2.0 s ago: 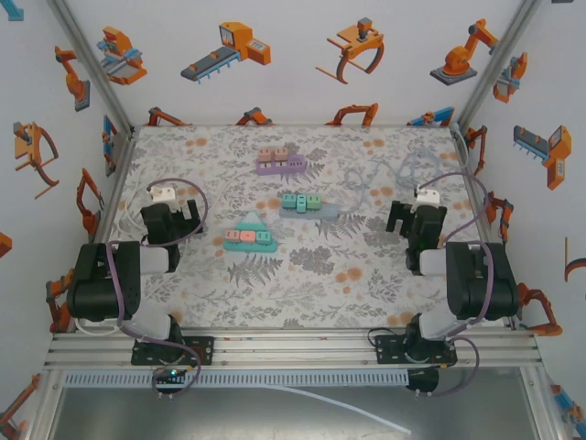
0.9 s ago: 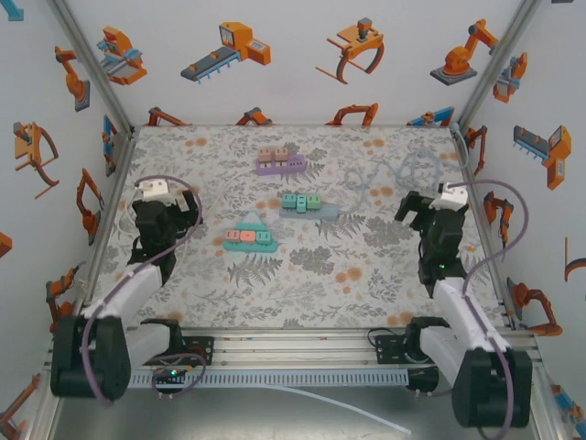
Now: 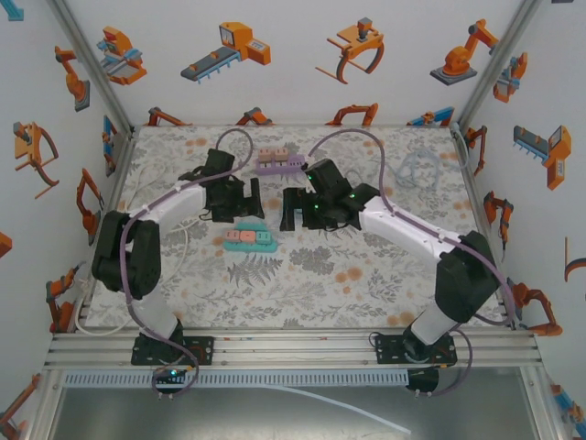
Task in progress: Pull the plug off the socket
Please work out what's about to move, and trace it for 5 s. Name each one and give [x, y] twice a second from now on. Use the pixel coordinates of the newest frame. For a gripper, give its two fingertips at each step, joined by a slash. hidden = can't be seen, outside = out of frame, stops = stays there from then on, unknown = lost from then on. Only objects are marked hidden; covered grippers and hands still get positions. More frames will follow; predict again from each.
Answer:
teal triangular power socket: [251, 235] [260, 245] [285, 269] stops
teal cube plug: [264, 238] [276, 246] [299, 273] stops
salmon cube plug: [247, 236] [259, 247] [283, 269] stops
dusty pink cube plug: [233, 236] [244, 247] [267, 267] stops
robot's left gripper: [233, 205]/[261, 202] [250, 220]/[269, 216] [277, 238]/[296, 234] [269, 235]/[288, 230] [263, 233]/[284, 226] [265, 220]/[290, 224] [271, 234]/[293, 240] [267, 244]/[289, 249] [267, 244]/[288, 248] stops
robot's right gripper: [283, 211]/[310, 211] [306, 217]/[334, 218] [321, 218]/[350, 220] [329, 215]/[359, 218] [326, 217]/[355, 217] [299, 258]/[314, 230] [288, 278]/[289, 260] [286, 275]/[287, 264] stops

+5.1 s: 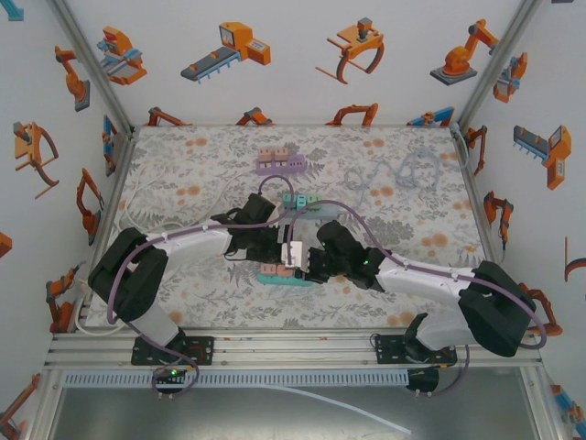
teal cube plug: [299, 272] [301, 271] hidden hidden [322, 245] [352, 253] [352, 264] [351, 275] [351, 278] [351, 278] hidden
robot's left gripper: [271, 247]/[291, 250] [273, 248]/[293, 250] [274, 248]/[293, 250] [272, 247]/[290, 247] [261, 246]/[282, 245] [256, 231]/[280, 234] [262, 234]/[286, 247] [256, 230]/[283, 244] [240, 229]/[271, 238] [229, 228]/[259, 229] [226, 239]/[255, 237]
robot's right gripper: [288, 273]/[289, 263] [289, 272]/[290, 262] [290, 275]/[291, 264] [284, 265]/[286, 254] [322, 229]/[330, 225] [359, 232]/[367, 235] [354, 254]/[360, 259] [354, 256]/[364, 263] [358, 242]/[371, 249] [302, 251]/[312, 234] [284, 280]/[282, 259]

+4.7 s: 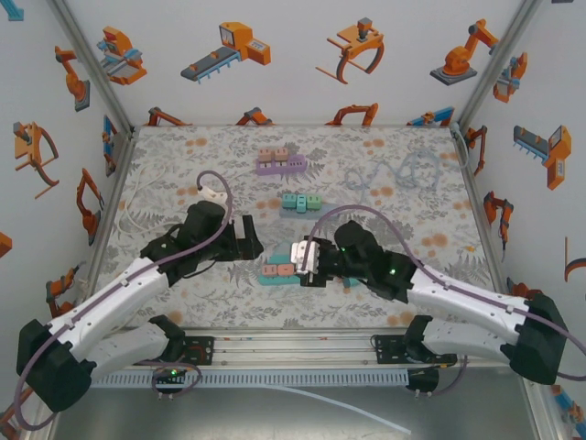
teal triangular power socket: [286, 267] [285, 267] [284, 267] [282, 266] [283, 265] [283, 265] [283, 265] [283, 264] [283, 263] [278, 265] [274, 266]
salmon cube plug: [286, 269] hidden hidden hidden hidden hidden hidden hidden hidden hidden [324, 225]
robot's left gripper: [227, 232]/[257, 231] [228, 240]/[257, 238] [244, 246]/[268, 244] [255, 247]/[274, 247] [259, 249]/[276, 247] [261, 248]/[278, 246] [262, 248]/[279, 247] [264, 249]/[280, 247] [264, 246]/[281, 244] [253, 246]/[273, 246] [263, 226]/[283, 234]
robot's right gripper: [288, 271]/[291, 250] [280, 282]/[278, 263] [273, 276]/[272, 264] [272, 276]/[271, 264] [271, 272]/[271, 261] [270, 271]/[270, 260] [270, 273]/[270, 262] [269, 272]/[269, 261] [259, 267]/[259, 255] [274, 242]/[279, 230] [327, 202]/[335, 204]

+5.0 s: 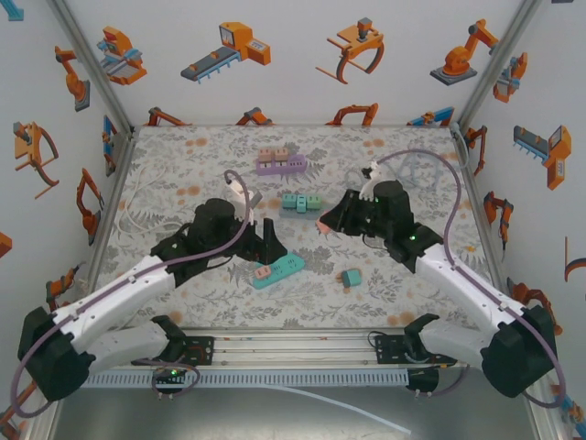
salmon cube plug: [324, 225] [349, 247] [351, 259] [354, 263] stops
robot's left gripper: [263, 226]/[283, 234] [272, 236]/[287, 257] [264, 236]/[286, 255] [256, 234]/[281, 251] [238, 232]/[268, 246] [252, 235]/[278, 255] [264, 242]/[282, 264] [271, 255]/[280, 269] [274, 258]/[280, 268] [270, 255]/[276, 264] [268, 249]/[275, 259]
robot's right gripper: [328, 202]/[335, 204] [362, 232]/[368, 238] [358, 241]/[364, 246] [358, 246]/[366, 252] [369, 241]/[381, 248] [307, 218]/[323, 216] [279, 236]/[295, 233] [273, 245]/[288, 241] [270, 247]/[284, 241] [267, 247]/[282, 240] [265, 246]/[281, 239]

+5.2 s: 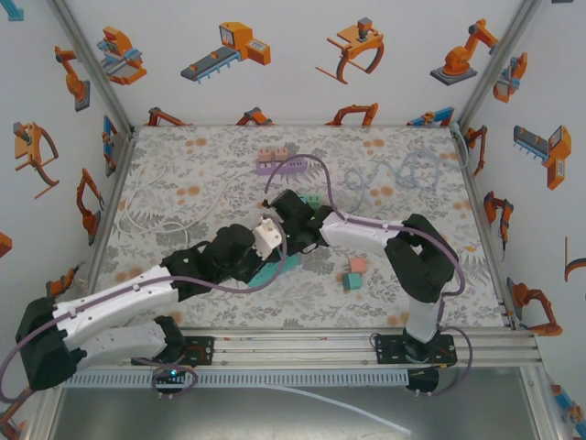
dusty pink cube plug: hidden [253, 256] hidden hidden hidden hidden [346, 302] stops
robot's left gripper: [264, 244]/[271, 253] [249, 238]/[259, 243] [299, 254]/[306, 255] [355, 295]/[363, 296] [349, 291]/[357, 290] [343, 286]/[358, 286] [324, 270]/[342, 269] [260, 180]/[278, 173] [255, 193]/[269, 187] [264, 196]/[274, 191] [263, 201]/[270, 196]
robot's right gripper: [266, 245]/[282, 238] [269, 220]/[287, 215] [344, 190]/[361, 197] [377, 193]/[393, 202] [386, 204]/[403, 213] [387, 206]/[404, 215] [383, 206]/[401, 215] [343, 177]/[361, 181] [334, 191]/[347, 195] [329, 194]/[339, 195] [329, 194]/[338, 195]

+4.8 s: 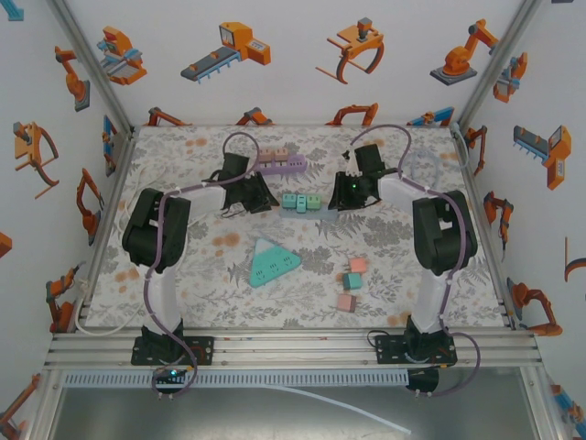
blue power strip with green plugs: [309, 209] [309, 209] [309, 209] [298, 211] [286, 214] [285, 214] [285, 214] [282, 221] stops
robot's left gripper: [267, 196]/[275, 192] [258, 198]/[266, 191] [270, 197]/[275, 193] [269, 205]/[273, 201] [253, 215]/[258, 211] [225, 203]/[237, 200] [222, 200]/[242, 197] [231, 196]/[251, 191] [245, 192]/[259, 190] [249, 194]/[263, 192] [253, 194]/[264, 193]
robot's right gripper: [329, 194]/[338, 195] [329, 194]/[338, 195] [329, 194]/[338, 195] [325, 197]/[333, 198] [302, 218]/[311, 219] [282, 193]/[296, 184] [280, 206]/[286, 198] [277, 214]/[280, 206] stops

